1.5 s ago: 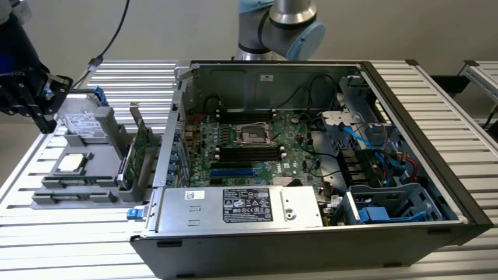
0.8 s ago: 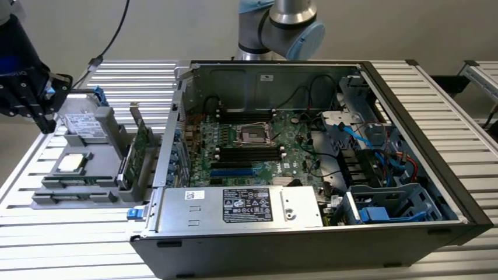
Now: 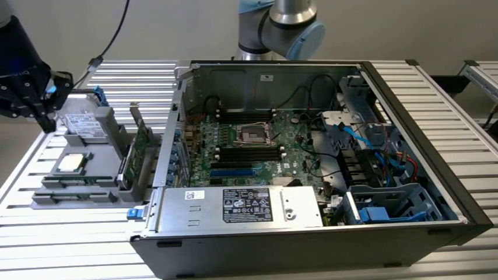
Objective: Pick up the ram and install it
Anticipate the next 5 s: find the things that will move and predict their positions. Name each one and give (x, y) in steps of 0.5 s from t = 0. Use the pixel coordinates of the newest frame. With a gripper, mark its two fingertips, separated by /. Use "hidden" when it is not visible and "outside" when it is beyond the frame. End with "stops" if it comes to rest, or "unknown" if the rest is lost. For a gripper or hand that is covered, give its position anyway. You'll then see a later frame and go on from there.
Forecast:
gripper: (50, 127)/(50, 127) (51, 126)/(51, 126) (51, 127)/(51, 127) (51, 129)/(51, 129) (50, 130)/(50, 130) (50, 132)/(50, 132) (50, 134)/(50, 134) (49, 136)/(49, 136) (48, 138)/(48, 138) (47, 140)/(47, 140) (48, 142)/(48, 143)

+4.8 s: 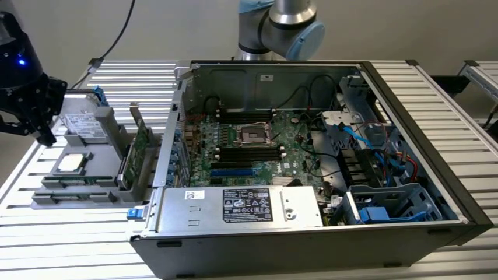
gripper: (47, 142)/(47, 142) (48, 144)/(48, 144) (49, 148)/(49, 148) (51, 149)/(51, 150) (54, 151)/(54, 151) (56, 152)/(56, 152) (57, 153)/(57, 153) (57, 154)/(57, 154) (56, 155)/(56, 155) (57, 153)/(54, 157) (59, 151)/(52, 160)

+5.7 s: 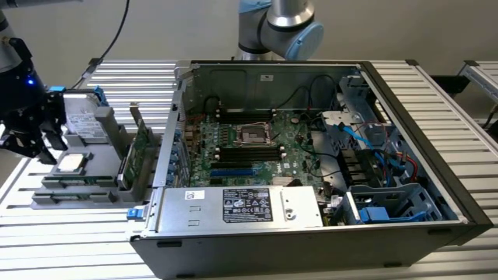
gripper: (60, 150)/(50, 162) (59, 156)/(48, 169) (59, 163)/(49, 176) (61, 167)/(51, 181) (63, 171)/(53, 185) (65, 175)/(56, 188) (67, 177)/(59, 191) (70, 180)/(63, 193) (72, 183)/(66, 196) (75, 186)/(70, 199) (78, 188)/(73, 201)

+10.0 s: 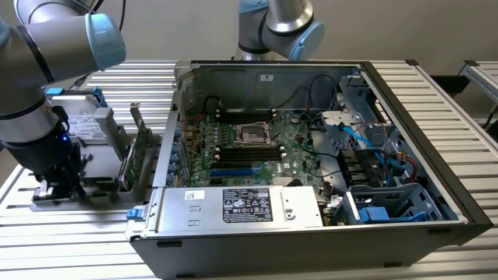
green RAM stick: (72, 198) (71, 196) (68, 192) (65, 187) (63, 182) (61, 177) (59, 171) (57, 166) (58, 159) (59, 152) (61, 144)
gripper: (78, 196)/(78, 198) (78, 195)/(77, 197) (75, 192)/(74, 194) (71, 188)/(71, 190) (67, 183)/(67, 185) (65, 177)/(64, 179) (65, 171)/(64, 172) (65, 163)/(64, 165) (66, 157)/(65, 158) (68, 150)/(67, 152) (70, 143)/(69, 145)

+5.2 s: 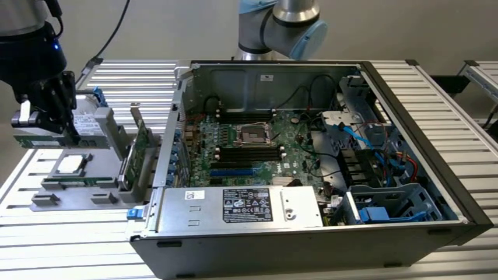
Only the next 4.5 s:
green RAM stick: (61, 142) (66, 137) (73, 133) (80, 130) (89, 127) (98, 124) (104, 119) (115, 110) (130, 102) (141, 99)
gripper: (71, 141)/(70, 142) (76, 135)/(75, 137) (82, 132)/(81, 133) (90, 129)/(89, 131) (99, 127)/(98, 128) (107, 124)/(107, 125) (115, 119)/(114, 120) (122, 113)/(121, 114) (143, 100)/(143, 101) (155, 98)/(155, 99)

